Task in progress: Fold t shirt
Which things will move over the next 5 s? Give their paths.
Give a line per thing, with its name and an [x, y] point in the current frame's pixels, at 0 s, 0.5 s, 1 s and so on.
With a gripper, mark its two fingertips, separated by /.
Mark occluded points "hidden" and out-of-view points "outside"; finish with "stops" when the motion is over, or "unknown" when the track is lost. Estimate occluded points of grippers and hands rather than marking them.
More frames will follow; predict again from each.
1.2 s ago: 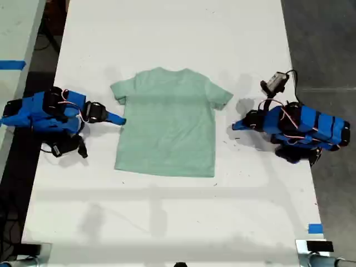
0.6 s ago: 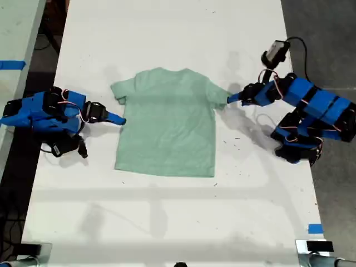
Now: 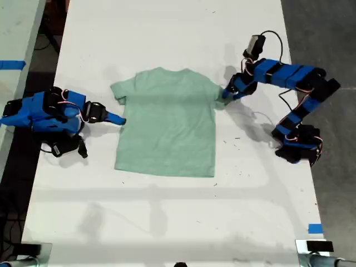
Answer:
robot's right gripper: [234, 95]/[240, 97] [205, 84]/[206, 84] [174, 101]/[184, 101] [215, 116]/[216, 116] [235, 133]/[235, 133] stops

